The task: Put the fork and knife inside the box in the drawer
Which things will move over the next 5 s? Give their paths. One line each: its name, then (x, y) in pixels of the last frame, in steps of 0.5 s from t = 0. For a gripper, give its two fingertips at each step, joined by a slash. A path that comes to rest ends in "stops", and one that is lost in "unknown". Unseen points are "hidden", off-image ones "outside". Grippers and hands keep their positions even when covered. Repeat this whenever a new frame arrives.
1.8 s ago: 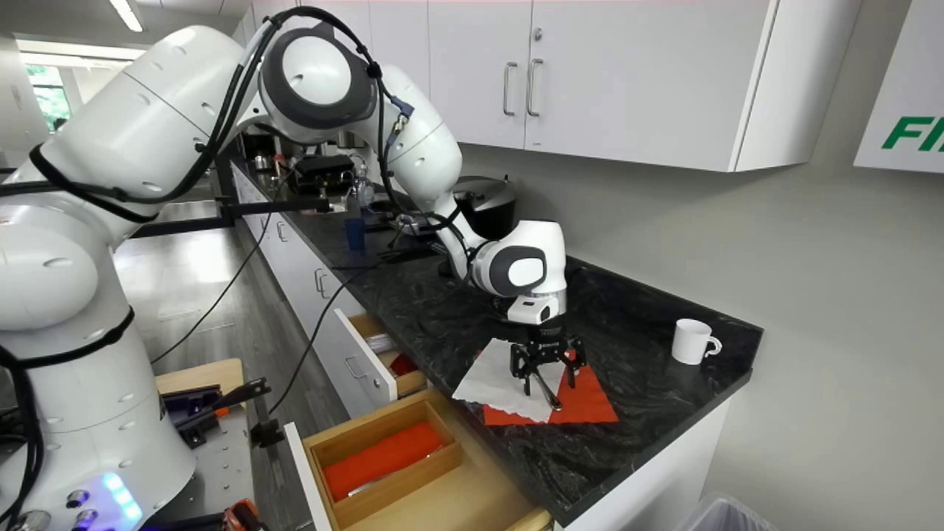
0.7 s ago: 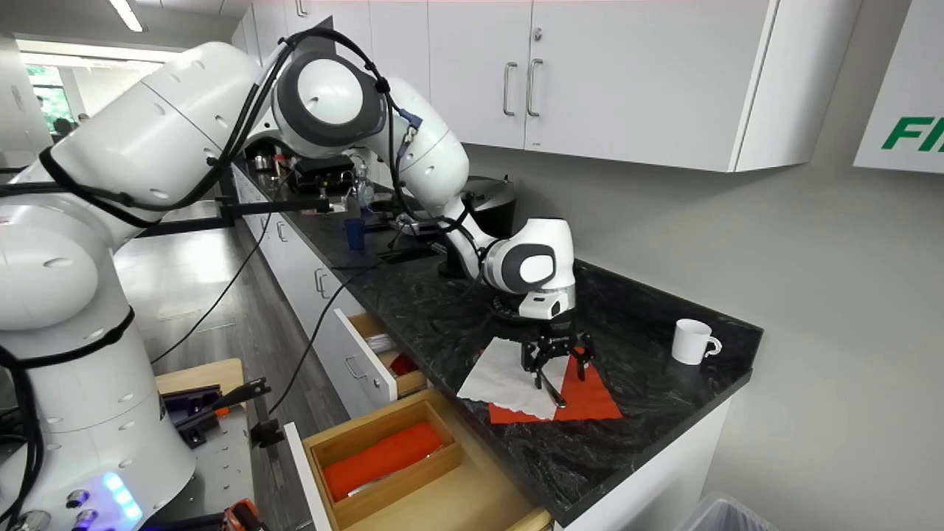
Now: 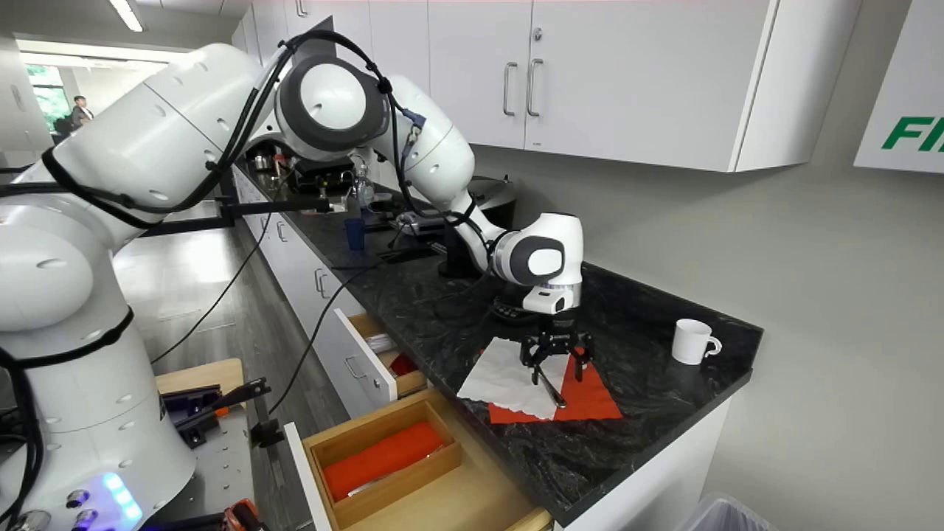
gripper: (538, 384)/(578, 380) (544, 388)/(575, 385) (552, 387)/(571, 386) (542, 385)/(579, 382) (540, 382)/(579, 380) (537, 382)/(567, 382) (529, 380)/(556, 381) (518, 377)/(558, 378) (518, 377)/(559, 378) (522, 380)/(555, 381) (532, 383)/(545, 384)

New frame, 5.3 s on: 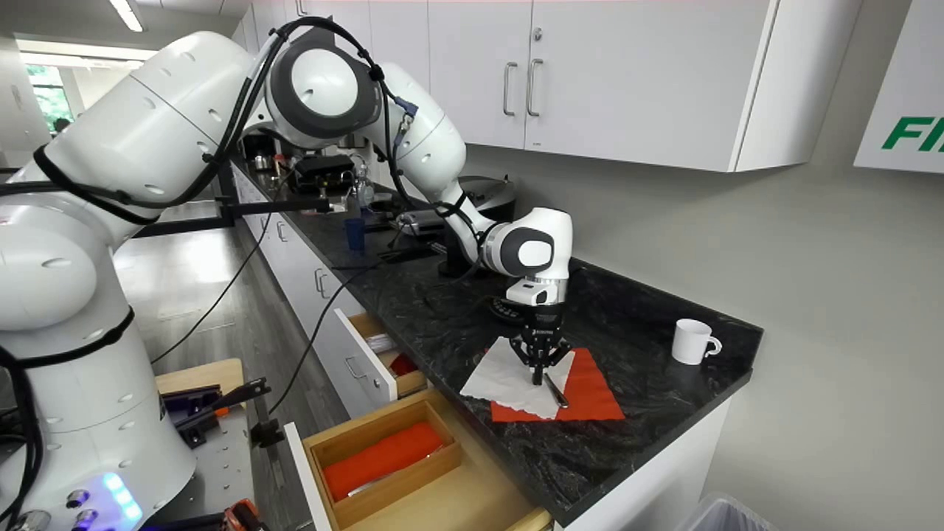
gripper: (537, 384)/(540, 384) (529, 383)/(549, 383) (525, 378)/(563, 378) (523, 379)/(563, 379) (519, 379)/(558, 378) (522, 380)/(561, 379) (525, 383)/(564, 381) (529, 387)/(568, 385) (543, 386)/(566, 384) (534, 387)/(573, 384) (537, 384)/(576, 381)

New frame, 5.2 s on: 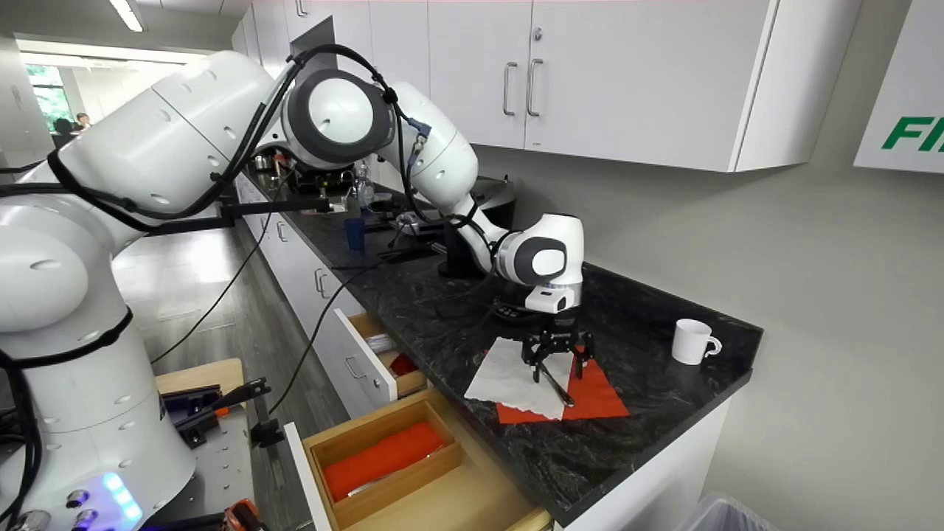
metal knife: (555, 382) (557, 381) (560, 381) (562, 379) (561, 373) (554, 363) (518, 350) (492, 356) (486, 358) (480, 361) (469, 366)
gripper: (540, 381)/(578, 377) (548, 383)/(574, 381) (559, 383)/(565, 382) (560, 382)/(565, 381) (564, 365)/(570, 365) (553, 368)/(559, 368) (517, 353)/(523, 354) (488, 359)/(494, 361) (479, 361)/(485, 363) (479, 361)/(485, 363) (471, 366)/(476, 368)

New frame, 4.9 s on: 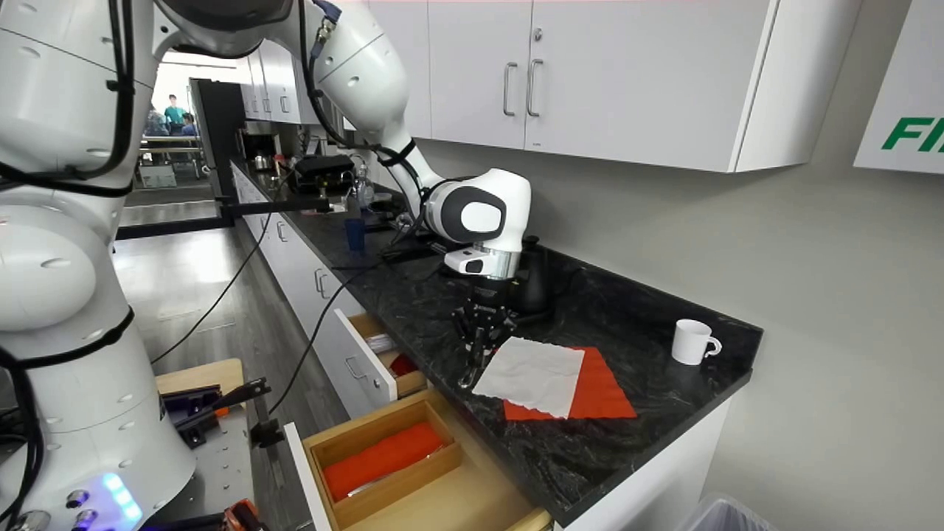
metal knife: (476, 363) (450, 376) (422, 397) (404, 407) (386, 416) (372, 423) (370, 422) (375, 432) (379, 452) (381, 463) (381, 463)
gripper: (475, 363)/(481, 365) (449, 375)/(455, 378) (424, 395)/(430, 398) (405, 410)/(410, 414) (392, 414)/(396, 418) (372, 425)/(375, 430) (372, 420)/(375, 425) (368, 425)/(371, 430) (369, 430)/(371, 435) (367, 422)/(377, 440) (367, 419)/(387, 455)

